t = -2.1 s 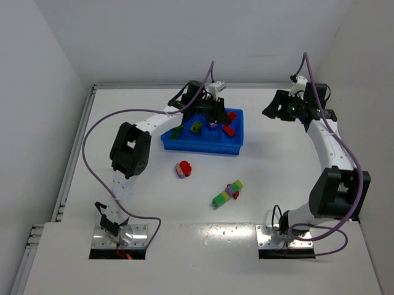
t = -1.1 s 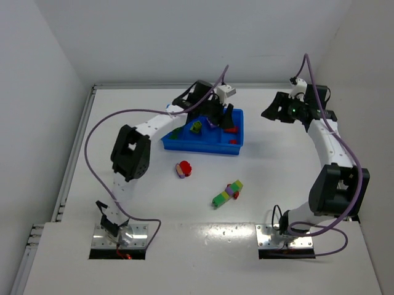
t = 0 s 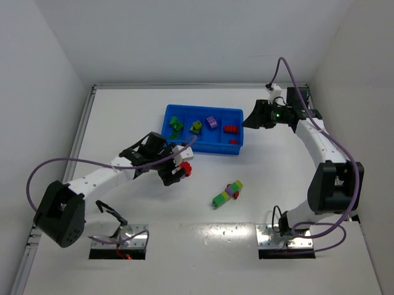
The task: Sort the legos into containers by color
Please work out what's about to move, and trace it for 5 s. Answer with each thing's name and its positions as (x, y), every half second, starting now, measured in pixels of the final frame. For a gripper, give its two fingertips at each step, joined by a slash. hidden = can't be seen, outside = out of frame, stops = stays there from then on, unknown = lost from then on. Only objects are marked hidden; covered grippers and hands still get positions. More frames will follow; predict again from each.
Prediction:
red flower-shaped brick: (185, 168) (185, 168) (185, 168) (186, 167) (192, 161) (198, 154) (199, 152) (216, 134) (231, 124) (233, 131) (230, 129)
purple rounded brick with orange side: (180, 171) hidden hidden hidden (187, 163) (191, 157) (192, 157) (185, 165) (192, 152) (212, 124) hidden
robot's left gripper: (174, 164)/(180, 180) (179, 162)/(185, 178) (178, 162)/(184, 177) (180, 163)/(185, 175) (187, 157)/(192, 169) (192, 151)/(197, 164) (193, 149)/(198, 162) (186, 160)/(191, 173) (187, 153)/(193, 165) (207, 119)/(216, 129) (208, 122)/(217, 129)
robot's right gripper: (242, 124)/(251, 124) (242, 126)/(251, 125) (242, 126)/(251, 126) (242, 127)/(251, 127) (221, 142)/(227, 143) (201, 148)/(206, 150) (199, 154)/(200, 154) (218, 135)/(219, 137) (232, 123)/(237, 123) (231, 129)/(240, 128) (230, 125)/(240, 124)

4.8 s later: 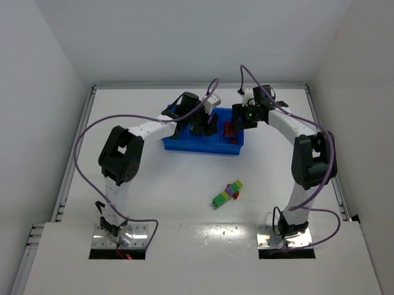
small green brick: (216, 202) (216, 202) (216, 202) (216, 202) hidden hidden hidden hidden (192, 185) (193, 179) (193, 178)
green square brick: (220, 199) (220, 199) (220, 199) (220, 199) (220, 199) (220, 199) hidden hidden (196, 183) (198, 179) (198, 179)
lime square brick: (225, 195) (225, 195) (225, 195) (225, 195) (225, 195) (225, 195) (224, 194) (216, 191) (201, 182) (203, 179) (204, 180)
purple oval brick: (229, 191) (229, 191) (229, 191) (229, 191) (229, 191) (229, 191) hidden (222, 188) (206, 181) (209, 179) (210, 179)
long flat green brick: (233, 189) (233, 189) (233, 189) (233, 189) (233, 189) (233, 189) (232, 188) (226, 186) (211, 180) (215, 179) (215, 179)
green rectangular brick: (235, 187) (235, 187) (235, 187) (235, 187) (235, 187) (235, 187) (235, 186) (228, 185) (214, 179) (218, 178) (219, 179)
long lime brick: (238, 184) (238, 184) (238, 184) (238, 184) (238, 184) (238, 184) (238, 184) (232, 184) (218, 179) (223, 179) (223, 180)
red square brick: (236, 195) (236, 195) (236, 195) (236, 195) (236, 195) (236, 195) (235, 194) (226, 193) (209, 187) (215, 186) (217, 187)
robot's left gripper: (208, 122)/(217, 131) (208, 119)/(221, 129) (207, 131)/(216, 145) (197, 183)/(203, 194) (212, 191)/(219, 202) (216, 197)/(222, 207) (218, 199)/(223, 205) (210, 190)/(212, 197) (191, 179)/(193, 187) (195, 173)/(196, 179) (196, 176)/(196, 181)
robot's right gripper: (230, 129)/(239, 128) (233, 124)/(243, 120) (247, 132)/(258, 128) (250, 136)/(261, 132) (251, 134)/(262, 131) (253, 135)/(264, 131) (257, 136)/(269, 132) (246, 142)/(255, 140) (231, 157)/(234, 152) (229, 168)/(230, 156) (221, 173)/(220, 161)

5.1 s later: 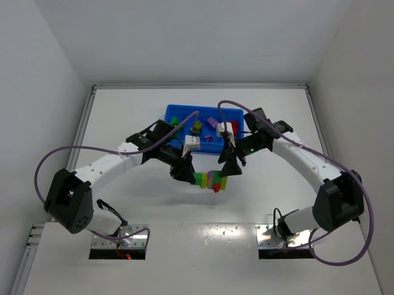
small green brick: (193, 178) (193, 178) (188, 181) (183, 184) (184, 180) (184, 179) (184, 179) (187, 181) stops
green square brick: (198, 179) (199, 178) (193, 181) (188, 185) (189, 182) (189, 179) (189, 179) (192, 182) (194, 181) stops
lime square brick: (204, 180) (204, 179) (199, 182) (192, 186) (194, 182) (194, 180) (194, 180) (197, 182) (199, 182) (200, 181) (201, 179)
purple oval brick: (211, 179) (211, 178) (213, 176) (215, 176) (215, 176) (218, 173) (220, 173) hidden hidden (220, 173) (220, 173)
long flat green brick: (215, 179) (216, 178) (218, 177) (220, 176) (220, 176) (223, 173) hidden hidden (225, 171) stops
green rectangular brick: (219, 179) (219, 178) (221, 177) (224, 177) (224, 177) (226, 174) hidden hidden (228, 170) stops
long lime brick: (223, 180) (223, 179) (225, 178) (228, 178) (227, 178) (229, 175) hidden (231, 170) stops
red square brick: (217, 187) (217, 187) (219, 184) (222, 184) (221, 184) (223, 180) (226, 178) hidden hidden (227, 178) (227, 178)
robot's left gripper: (196, 176)/(196, 181) (196, 174)/(196, 180) (194, 174)/(195, 180) (184, 182)/(184, 188) (185, 178)/(186, 184) (185, 176)/(186, 182) (185, 177)/(186, 183) (189, 179)/(189, 185) (191, 178)/(191, 184) stops
robot's right gripper: (219, 175)/(218, 163) (217, 182)/(215, 171) (216, 177)/(215, 172) (221, 176)/(221, 171) (219, 176)/(220, 172) (222, 174)/(224, 167) (220, 176)/(224, 164) (213, 185)/(212, 172) (204, 182)/(203, 169) (201, 183)/(199, 172) (201, 179)/(200, 175)

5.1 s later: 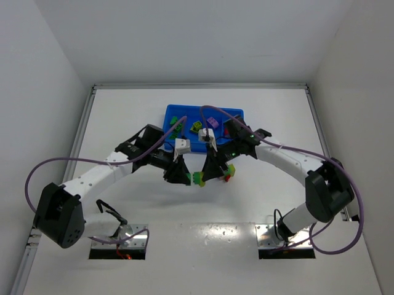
small green brick: (188, 179) (179, 165) hidden hidden (179, 130) hidden hidden hidden hidden (179, 130) (179, 130)
green square brick: (196, 178) (204, 172) (207, 170) (209, 170) (206, 168) (201, 166) (197, 166) (193, 166) (185, 151) (177, 135) (172, 136)
lime square brick: (202, 179) (209, 173) (212, 171) (214, 171) (211, 170) (206, 168) (202, 168) (204, 167) (209, 165) (210, 158) (206, 145)
robot's left gripper: (190, 176)/(190, 182) (179, 170)/(181, 176) (177, 126)/(182, 130) (170, 121)/(182, 127) (184, 145)/(186, 153) (191, 161)/(191, 169) (198, 162)/(196, 171) (197, 164)/(197, 169) (181, 156)/(183, 161) (175, 124)/(179, 128) (168, 117)/(179, 122)
robot's right gripper: (202, 178)/(202, 174) (210, 172)/(210, 168) (213, 171)/(213, 166) (214, 171)/(214, 166) (212, 170)/(211, 166) (204, 167)/(203, 163) (202, 165)/(201, 162) (202, 166)/(201, 163) (212, 163)/(212, 159) (212, 162)/(212, 158) (209, 150)/(211, 147)

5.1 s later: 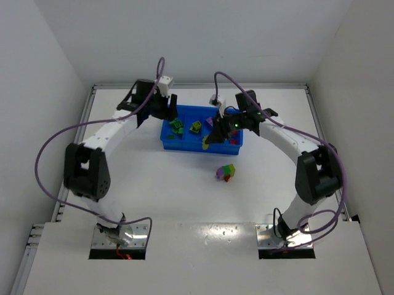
lime square brick: (205, 143) (191, 124) (190, 132) (194, 139) stops
purple oval brick: (220, 173) (220, 173) (220, 173) (220, 173) hidden hidden hidden hidden (186, 168) (184, 166) (182, 164)
long flat green brick: (225, 171) (225, 171) (225, 171) (225, 171) (225, 171) (225, 171) (225, 171) (224, 179) (201, 170) (188, 164) (185, 161)
green rectangular brick: (228, 170) (228, 170) (228, 170) (228, 170) (228, 170) (228, 170) (228, 170) (227, 179) (204, 170) (192, 163) (189, 161)
long lime brick: (231, 170) (231, 170) (231, 170) (231, 170) (231, 170) (231, 170) (231, 170) (231, 179) (209, 170) (198, 163) (195, 160)
red square brick: (227, 178) (227, 178) (227, 178) (227, 178) (227, 178) (227, 178) (227, 177) (226, 187) (204, 179) (193, 172) (190, 170)
robot's left gripper: (164, 110)/(177, 114) (130, 95)/(152, 103) (130, 111)/(152, 117) (171, 148)/(181, 162) (203, 171)/(212, 187) (213, 170)/(221, 182) (218, 169)/(223, 178) (220, 177)/(223, 183) (196, 169)/(196, 175) (182, 162)/(183, 167) (182, 162)/(183, 167)
robot's right gripper: (206, 141)/(208, 138) (191, 120)/(195, 117) (187, 125)/(197, 119) (222, 110)/(239, 99) (270, 147)/(290, 142) (272, 146)/(293, 142) (272, 146)/(292, 142) (260, 148)/(277, 143) (229, 152)/(232, 143) (206, 163)/(206, 152) (196, 163)/(196, 154)

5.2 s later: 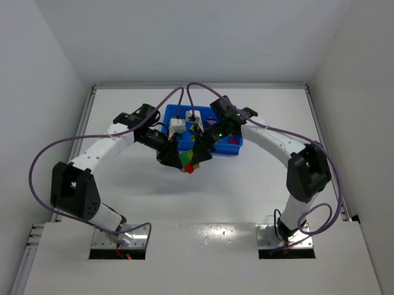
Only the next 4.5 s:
purple oval brick: (180, 163) (178, 163) (175, 163) (173, 162) (171, 158) (170, 157) (170, 158) (172, 163) stops
long flat green brick: (183, 160) (181, 160) (178, 160) (176, 159) (174, 156) (173, 155) (172, 155) (174, 161) stops
green rectangular brick: (187, 160) (197, 168) (208, 176) (212, 179) (208, 174) stops
long lime brick: (193, 159) (203, 168) (213, 177) (217, 181) (212, 175) (210, 172) stops
red square brick: (189, 168) (199, 177) (210, 185) (215, 188) (211, 181) stops
robot's left gripper: (182, 162)/(183, 167) (180, 162)/(181, 167) (175, 162)/(176, 167) (174, 159)/(175, 165) (170, 154)/(173, 160) (169, 153)/(172, 159) (170, 155)/(172, 160) (172, 161)/(173, 167) stops
robot's right gripper: (191, 162)/(191, 157) (198, 159)/(198, 154) (215, 154)/(216, 150) (221, 189)/(222, 184) (211, 177)/(213, 172) (212, 179)/(215, 169) (204, 172)/(208, 159) (186, 173)/(186, 163) (181, 168)/(180, 160) (176, 163)/(176, 155)

